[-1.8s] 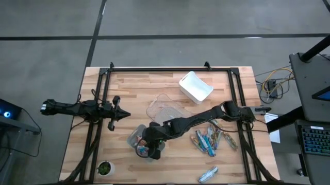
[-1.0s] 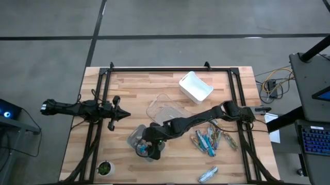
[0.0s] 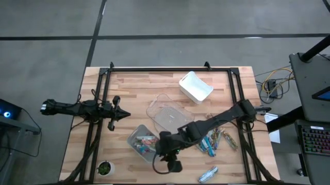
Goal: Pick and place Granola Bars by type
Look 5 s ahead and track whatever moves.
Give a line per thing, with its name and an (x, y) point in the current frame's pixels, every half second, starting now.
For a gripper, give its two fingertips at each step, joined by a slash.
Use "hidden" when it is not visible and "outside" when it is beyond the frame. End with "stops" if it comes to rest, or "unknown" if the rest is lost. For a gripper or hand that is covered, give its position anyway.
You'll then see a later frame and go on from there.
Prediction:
right gripper: (158, 141)/(161, 151) (170, 141)/(173, 151) (192, 133)/(192, 143) (200, 127)/(200, 137) (203, 127)/(203, 137) (203, 127)/(202, 136) (204, 127)/(200, 135) (201, 129)/(196, 136) (200, 131)/(194, 137) (200, 132)/(194, 138) (201, 133)/(195, 138)

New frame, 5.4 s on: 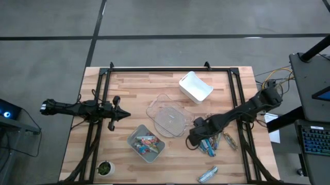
blue granola bar: (202, 140) (202, 140) (202, 140) (202, 140) (202, 140) (202, 140) (202, 140) (202, 140) (202, 139) (202, 137) (197, 132)

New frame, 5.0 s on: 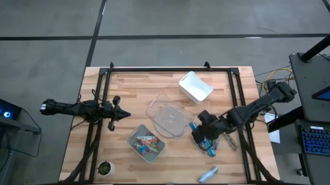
blue granola bar: (197, 132) (187, 122) (176, 118) (170, 119) (165, 117) (162, 118) stops
right gripper: (200, 131)/(195, 134) (189, 120)/(185, 124) (177, 116)/(175, 121) (171, 116)/(169, 121) (168, 115)/(165, 120) (171, 114)/(165, 123) (179, 116)/(173, 125) (194, 125)/(187, 133) (205, 132)/(197, 139) (211, 137)/(203, 143) (213, 140)/(205, 145)

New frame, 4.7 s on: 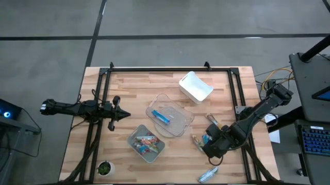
blue granola bar: (209, 145) (209, 145) (209, 145) (209, 145) (209, 145) (209, 145) (209, 145) (208, 145) (202, 143) (190, 134) (185, 120)
right gripper: (213, 139)/(206, 145) (213, 140)/(205, 146) (212, 141)/(204, 146) (212, 142)/(204, 147) (212, 143)/(205, 147) (211, 144)/(206, 146) (211, 144)/(206, 146) (210, 144)/(205, 146) (204, 142)/(200, 144) (192, 132)/(188, 135) (187, 118)/(183, 122)

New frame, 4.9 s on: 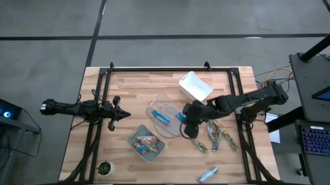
blue granola bar: (186, 122) (181, 112) (173, 111) (169, 110) stops
right gripper: (188, 120)/(184, 124) (183, 109)/(179, 114) (174, 109)/(172, 114) (170, 108)/(168, 113) (169, 107)/(167, 113) (170, 107)/(167, 114) (174, 108)/(170, 118) (187, 118)/(184, 127) (200, 128)/(197, 137) (205, 132)/(201, 141) (211, 137)/(205, 145)

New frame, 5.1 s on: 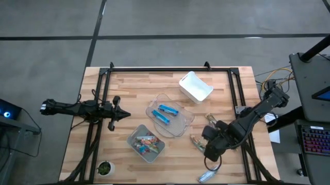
right gripper: (212, 138)/(206, 145) (217, 138)/(210, 145) (221, 139)/(214, 145) (226, 139)/(219, 145) (224, 138)/(216, 143) (221, 137)/(212, 142) (219, 138)/(211, 142) (219, 138)/(211, 143) (217, 137)/(212, 144) (215, 137)/(213, 145) (218, 137)/(211, 143)

